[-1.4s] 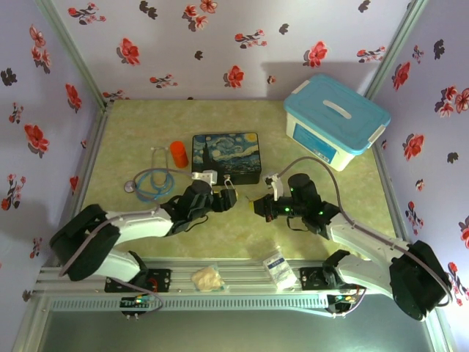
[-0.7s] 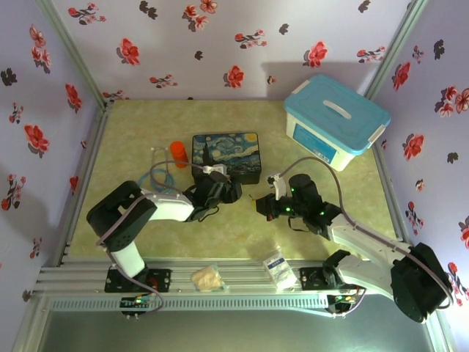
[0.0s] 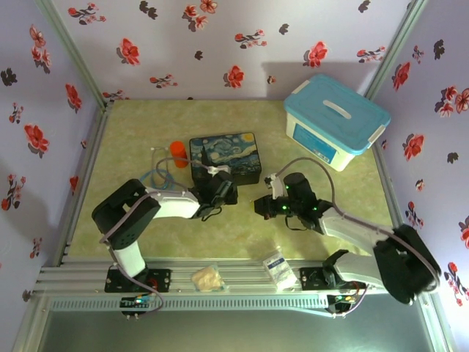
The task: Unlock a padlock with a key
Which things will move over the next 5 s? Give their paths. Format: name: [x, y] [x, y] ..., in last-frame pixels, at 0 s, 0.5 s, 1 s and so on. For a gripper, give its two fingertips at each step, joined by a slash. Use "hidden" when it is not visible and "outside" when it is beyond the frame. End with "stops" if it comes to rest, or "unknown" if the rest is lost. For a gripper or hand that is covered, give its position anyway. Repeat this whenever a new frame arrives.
Starry Night tin box: [225, 159] [223, 159] [220, 160] [218, 160] [218, 159] [218, 159] [218, 158] [218, 157] [218, 156] stops
small metal key: [251, 202] [246, 203] [242, 205] [239, 205] [240, 203] [239, 203] [239, 203] [239, 201] [240, 199] [240, 197] [239, 195]
robot's left gripper: [231, 190]/[234, 190] [229, 194]/[231, 194] [231, 189]/[234, 188] [233, 189]/[234, 188] [233, 189]/[234, 188] [233, 188]/[234, 188] [233, 188]/[235, 187] [234, 186]/[236, 185] [236, 185]/[237, 184] [236, 184]/[238, 183] [236, 181]/[237, 180]
robot's right gripper: [252, 204]/[252, 204] [245, 212]/[245, 212] [240, 212]/[240, 212] [236, 208]/[236, 208] [239, 203]/[239, 203] [239, 209]/[239, 209] [236, 206]/[236, 206] [238, 204]/[238, 204] [239, 202]/[239, 202] [240, 200]/[240, 200] [239, 197]/[239, 197]

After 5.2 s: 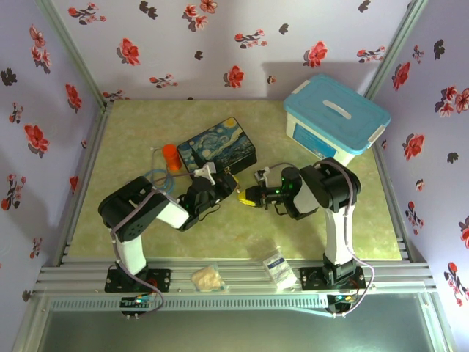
robot's left gripper: [236, 180]/[237, 179] [239, 182]/[240, 181] [242, 181]/[243, 181] stops
robot's right gripper: [239, 197]/[239, 197] [242, 197]/[242, 197] [243, 198]/[243, 198] [244, 198]/[244, 198] [245, 198]/[245, 198] [246, 196]/[246, 196] [246, 195]/[246, 195] stops

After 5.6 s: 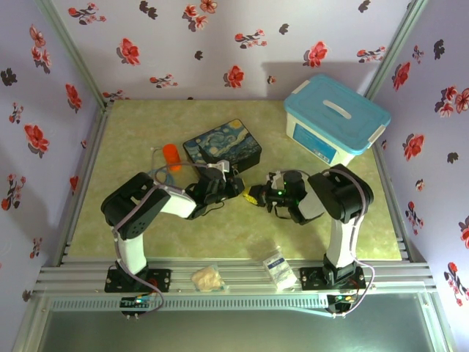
small metal key: [243, 192] [252, 193] [252, 182] [251, 181] [251, 180] [249, 182] [248, 185] [247, 187] [250, 177] [254, 166] hidden
robot's left gripper: [242, 185]/[244, 184] [241, 191]/[249, 189] [243, 184]/[249, 184] [247, 180]/[251, 181] [249, 180]/[250, 185] [246, 178]/[249, 183] [239, 178]/[243, 182] [246, 181]/[248, 183] [244, 177]/[244, 177] [239, 159]/[239, 159] [240, 158]/[240, 158]
robot's right gripper: [245, 193]/[245, 193] [254, 196]/[254, 196] [255, 184]/[255, 184] [253, 184]/[253, 184] [253, 181]/[253, 181] [250, 186]/[250, 186] [250, 188]/[250, 188] [246, 189]/[246, 189] [244, 185]/[252, 184] [254, 167]/[261, 163] [241, 171]/[243, 165]

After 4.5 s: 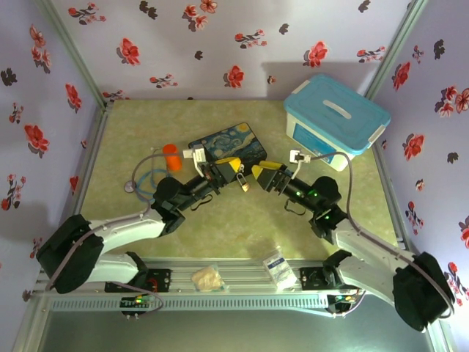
Starry Night tin box: [227, 153] [227, 153] [227, 153] [227, 153] [227, 153] [227, 153] [227, 153] [227, 153] [225, 155] [221, 159] [218, 159]
brass padlock: [243, 183] [243, 183] [243, 183] [243, 183] [243, 183] [243, 183] [243, 183] hidden hidden hidden [230, 189]
small metal key: [254, 166] hidden hidden hidden hidden hidden hidden [270, 187] [269, 192] [265, 197] [252, 202]
robot's left gripper: [239, 160]/[239, 160] [240, 158]/[240, 158] [238, 158]/[238, 158] [238, 158]/[238, 158] [238, 158]/[238, 158] [227, 161]/[235, 161] [231, 188]/[246, 187] [235, 187]/[250, 185] [240, 186]/[246, 186] [234, 191]/[237, 191] [232, 193]/[235, 192]
robot's right gripper: [254, 167]/[261, 163] [241, 171]/[243, 165] [240, 165]/[241, 164] [241, 163]/[241, 163] [239, 164]/[239, 164] [254, 171]/[254, 171] [271, 185]/[271, 185] [273, 188]/[273, 188] [274, 191]/[274, 191] [270, 197]/[270, 197] [256, 204]/[256, 204]

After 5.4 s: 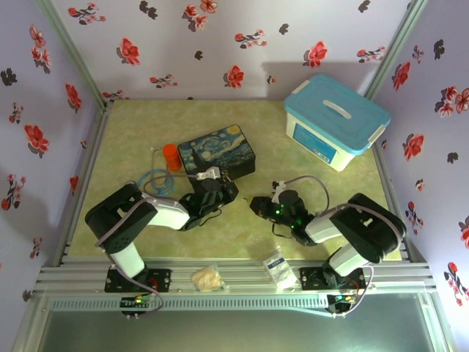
small metal key: [246, 199] [242, 197] [240, 195] [239, 194] [239, 194] [239, 193] [240, 191] [242, 194] [241, 191] stops
robot's right gripper: [249, 201]/[249, 201] [244, 200]/[244, 200] [242, 196]/[242, 196] [242, 198]/[242, 198] [242, 196]/[242, 196] [242, 196]/[242, 196] [243, 194]/[243, 194] [245, 197]/[245, 197] [244, 193]/[244, 193] stops

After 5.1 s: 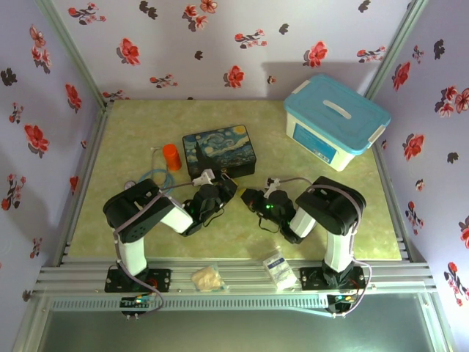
Starry Night tin box: [219, 153] [218, 152] [218, 151] [218, 150] [218, 150] [218, 149] [219, 149] [221, 150] [226, 154] [229, 157] [230, 158]
brass padlock: [230, 181] [228, 177] [227, 174] [227, 171] [227, 170] [227, 168] [229, 166] [232, 166] [239, 174] [239, 181] [238, 186]
small metal key: [239, 189] [236, 186] [235, 183] [235, 180] [236, 177] [236, 175] [237, 173] [240, 172] [247, 180] hidden hidden
robot's left gripper: [234, 184]/[235, 182] [232, 180]/[233, 179] [232, 177]/[233, 176] [231, 175]/[232, 173] [231, 174]/[232, 173] [229, 170]/[230, 169] [234, 170]/[234, 169] [237, 169]/[238, 168] [244, 176]/[244, 175] [243, 190]/[244, 189] [244, 190]/[244, 189]
robot's right gripper: [240, 193]/[240, 193] [238, 188]/[238, 188] [237, 186]/[237, 186] [237, 183]/[237, 183] [236, 182]/[236, 182] [234, 178]/[234, 178] [236, 175]/[236, 175] [240, 174]/[240, 174] [246, 178]/[250, 182] [250, 198]/[257, 195] [245, 202]/[250, 196]

